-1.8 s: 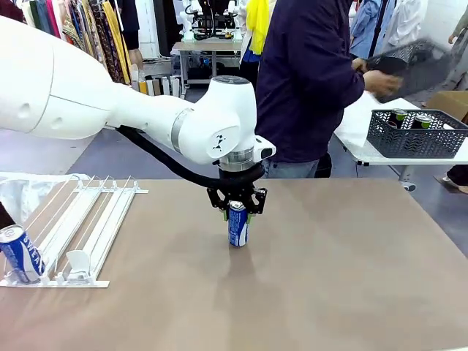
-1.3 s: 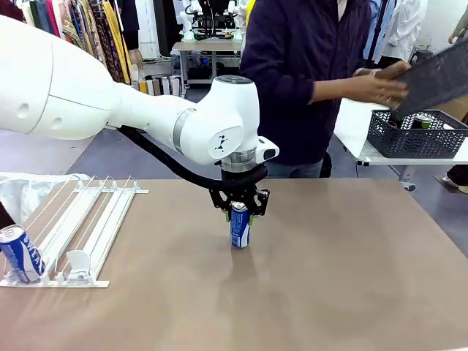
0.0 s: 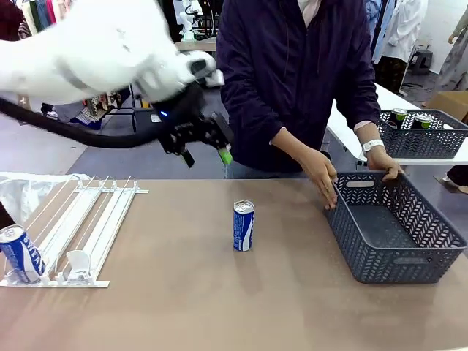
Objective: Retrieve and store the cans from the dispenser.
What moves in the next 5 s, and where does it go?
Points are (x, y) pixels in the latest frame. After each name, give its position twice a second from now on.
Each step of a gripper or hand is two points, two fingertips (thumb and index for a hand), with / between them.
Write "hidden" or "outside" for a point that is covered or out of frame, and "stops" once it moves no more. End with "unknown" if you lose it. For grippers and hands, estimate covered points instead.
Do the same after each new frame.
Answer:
blue and white drink can: (244, 226) (244, 226) (244, 226) (244, 226) (244, 226) (244, 226) (253, 220) (303, 189) (344, 194) (377, 198) (377, 198)
hand on the left: (336, 178)/(336, 201) (256, 178)/(252, 193) (207, 180)/(202, 191) (195, 181)/(190, 193) (198, 180)/(195, 192) (226, 177)/(210, 192) (265, 181)/(231, 202) (310, 167)/(307, 192) (350, 174)/(355, 195) (382, 179)/(393, 197) (336, 142)/(339, 152)
hand on the right: (384, 179)/(401, 176) (322, 180)/(331, 186) (280, 180)/(285, 191) (280, 182)/(285, 193) (290, 182)/(295, 193) (300, 179)/(305, 190) (313, 176)/(319, 187) (329, 175)/(334, 185) (332, 169)/(337, 180) (334, 165)/(339, 175) (319, 177)/(324, 188)
robot's left gripper: (232, 169)/(199, 169) (231, 167)/(197, 167) (228, 162)/(195, 165) (205, 129)/(173, 141) outside outside outside outside (33, 172)/(1, 196) (32, 198)/outside (27, 208)/outside

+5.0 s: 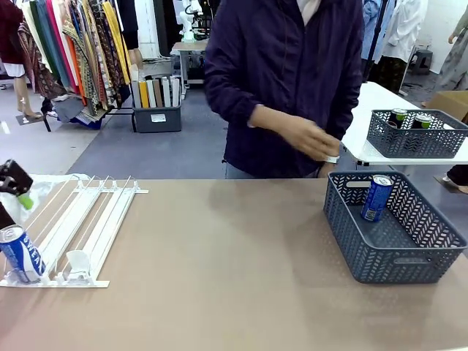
blue and white drink can: (22, 254) (22, 254) (22, 254) (22, 254) (22, 255) (20, 248) (7, 218) (4, 201) (1, 184) (167, 196) (233, 210)
hand on the left: (336, 142)/(339, 152) (240, 169)/(238, 180) (197, 180)/(193, 192) (195, 181)/(191, 193) (201, 181)/(197, 194) (211, 182)/(207, 195) (220, 181)/(216, 194) (224, 180)/(220, 193) stops
hand on the right: (319, 177)/(324, 188) (296, 178)/(301, 190) (285, 178)/(290, 190) (287, 179)/(292, 191) (292, 178)/(297, 190) (298, 177)/(303, 189) (307, 178)/(311, 190) (309, 177)/(314, 189) stops
robot's left gripper: (27, 208)/outside (17, 231)/outside (31, 240)/outside (35, 243)/outside (30, 247)/(5, 251) (29, 245)/(5, 248) (1, 194)/outside outside outside (172, 188)/(152, 189) (245, 206)/(224, 206)

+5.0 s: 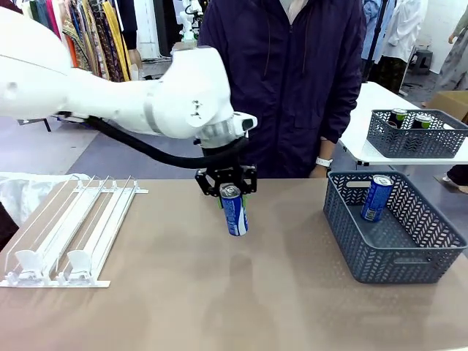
blue and white drink can: (233, 210) (237, 220) (239, 226) (240, 227) (241, 227) (241, 227) (272, 208) (331, 183) (363, 199) (361, 209) (361, 209)
hand on the left: (227, 180)/(222, 192) (224, 180)/(220, 192) (224, 180)/(220, 192) (229, 182)/(221, 195) (241, 187)/(222, 202) (252, 192)/(224, 209) (283, 182)/(264, 201) (337, 165)/(339, 184) (370, 177)/(378, 191) (304, 166)/(310, 176) (243, 165)/(244, 172)
hand on the right: (310, 176)/(314, 188) (309, 176)/(314, 188) (309, 176)/(314, 188) (310, 176)/(314, 188) (310, 176)/(314, 188) (311, 176)/(315, 187) (314, 175)/(318, 187) (318, 174)/(322, 185) (317, 173)/(321, 184) (305, 175)/(309, 186) (294, 177)/(300, 188)
robot's left gripper: (245, 206)/(224, 206) (249, 215)/(228, 216) (251, 220)/(230, 220) (253, 222)/(230, 222) (256, 201)/(221, 201) (234, 141)/(200, 151) (234, 141)/(200, 151) (226, 125)/(195, 142) (164, 105)/(140, 133) (7, 98)/(14, 147) (33, 136)/(38, 181)

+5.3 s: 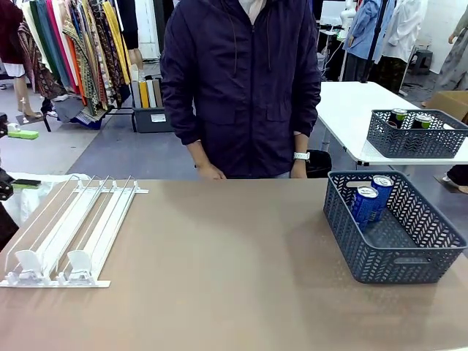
blue and white drink can: (377, 198) (377, 198) (377, 198) (375, 189) (367, 140) (396, 70) (388, 85) (380, 100) (374, 113) stops
blue and white drink can: (361, 209) (361, 209) (361, 209) (362, 199) (363, 150) (409, 74) (401, 89) (393, 104) (386, 116) stops
dark gray perforated plastic basket: (393, 226) (393, 226) (393, 226) (392, 214) (386, 157) (420, 73) (409, 87) (398, 101) (389, 113) stops
hand on the left: (224, 177)/(222, 185) (240, 173)/(236, 179) (289, 159)/(286, 168) (336, 170)/(336, 193) (336, 135)/(341, 148) (407, 67)/(409, 75) (372, 102)/(372, 111) (337, 136)/(336, 147) (289, 167)/(286, 179) (203, 178)/(199, 189) (189, 179)/(187, 190)
hand on the right: (291, 176)/(298, 187) (311, 174)/(320, 177) (357, 168)/(367, 170) (384, 166)/(395, 167) (358, 121)/(371, 118) (363, 60)/(375, 56) (345, 95)/(354, 94) (327, 129)/(332, 133) (309, 161)/(312, 167) (292, 176)/(299, 184) (284, 177)/(291, 186)

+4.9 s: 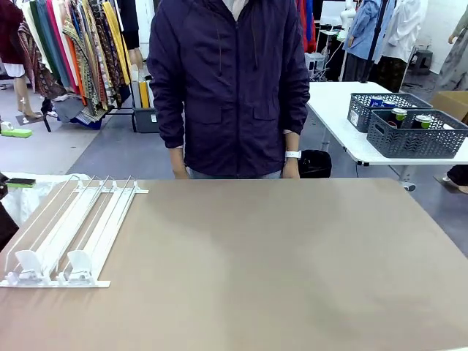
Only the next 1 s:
hand on the right: (283, 178)/(290, 187) (286, 176)/(293, 183) (289, 175)/(296, 179)

